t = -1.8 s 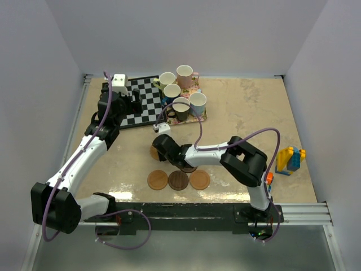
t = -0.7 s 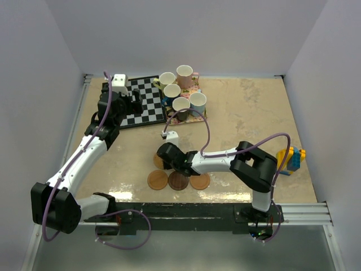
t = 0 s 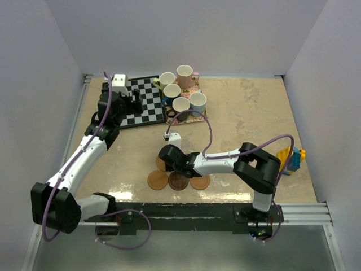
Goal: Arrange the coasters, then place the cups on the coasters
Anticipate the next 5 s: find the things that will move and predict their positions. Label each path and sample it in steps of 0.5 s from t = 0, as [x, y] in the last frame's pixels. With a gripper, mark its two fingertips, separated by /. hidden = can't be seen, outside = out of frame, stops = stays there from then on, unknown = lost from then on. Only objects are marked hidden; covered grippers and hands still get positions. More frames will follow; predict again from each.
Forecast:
robot's right gripper: [168, 163]/[168, 163] [169, 163]/[169, 163] [169, 163]/[169, 163] [168, 163]/[168, 163] [166, 161]/[169, 159] [177, 116]/[189, 115] [179, 99]/[193, 97] [182, 93]/[192, 86] [180, 104]/[187, 96] [180, 105]/[184, 99] [182, 104]/[183, 103]

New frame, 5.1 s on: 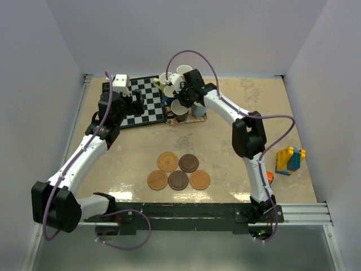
black mug: [179, 111] [179, 102] [182, 108] [167, 146] [158, 163] [156, 170] [156, 174] stops
robot's left gripper: [123, 98]/[143, 100] [123, 98]/[143, 100] [110, 95]/[132, 94] [107, 95]/[129, 93] [108, 95]/[130, 93] [109, 95]/[131, 94] [110, 95]/[132, 95] stops
robot's right gripper: [182, 104]/[183, 103] [183, 100]/[184, 99] [188, 95]/[190, 94] [175, 140]/[177, 139] [166, 157]/[168, 157] [160, 162]/[162, 161] [159, 167]/[160, 165] [159, 168]/[160, 166] [158, 167]/[159, 166] stops

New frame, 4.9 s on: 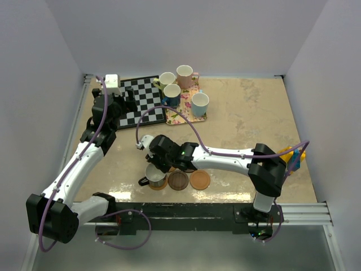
dark blue mug: [171, 95] [171, 95] [171, 95] [171, 95] [171, 95] [171, 95] [172, 96] [173, 97] [173, 97] [175, 88] [191, 111]
robot's right gripper: [157, 167]/[159, 165] [154, 167]/[158, 161] [150, 165]/[158, 151] [179, 102]/[194, 96] [179, 91]/[190, 88] [177, 85]/[186, 81] [175, 89]/[182, 85] [178, 90]/[179, 89] [179, 90]/[179, 89] [181, 79]/[181, 79] [199, 102]/[200, 102]

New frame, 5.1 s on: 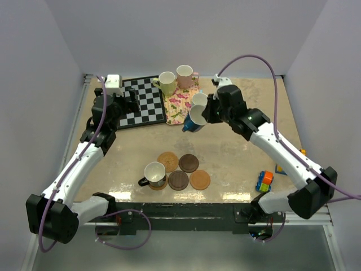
dark blue mug: [195, 119] [199, 147] [191, 166] [184, 173] [179, 176] stops
robot's right gripper: [204, 113]/[205, 113] [208, 145]/[209, 145] [199, 163]/[200, 163] [193, 167]/[194, 167] [188, 169]/[189, 169] [187, 170]/[188, 170] [187, 171]/[188, 170] [187, 170]/[188, 169] [186, 170]/[187, 170] stops

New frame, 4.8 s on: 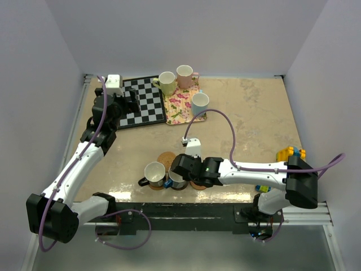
light green mug: [166, 84] [166, 84] [166, 84] [166, 84] [166, 84] [166, 84] [166, 84] [167, 84] [167, 85] [170, 87] [171, 73]
robot's right gripper: [185, 170]/[188, 170] [183, 170]/[191, 169] [176, 165]/[192, 162] [181, 133]/[200, 131] [175, 91]/[191, 92] [171, 84]/[183, 86] [171, 74]/[181, 77] [171, 80]/[178, 82] [175, 82]/[179, 83] [178, 86]/[178, 86] [175, 79]/[175, 79]

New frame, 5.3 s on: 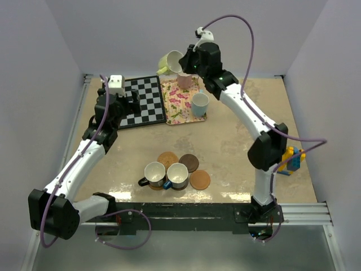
light green mug: [171, 63] [199, 97] [214, 130] [211, 154] [207, 164] [204, 170] [202, 174] stops
robot's right gripper: [182, 61]/[182, 61] [207, 90]/[207, 90] [224, 125]/[224, 125] [218, 149]/[219, 149] [215, 159]/[215, 159] [215, 165]/[215, 164] [211, 170]/[211, 169] [210, 169]/[211, 169] [210, 170]/[210, 170] [210, 170]/[211, 170] [207, 170]/[213, 169]

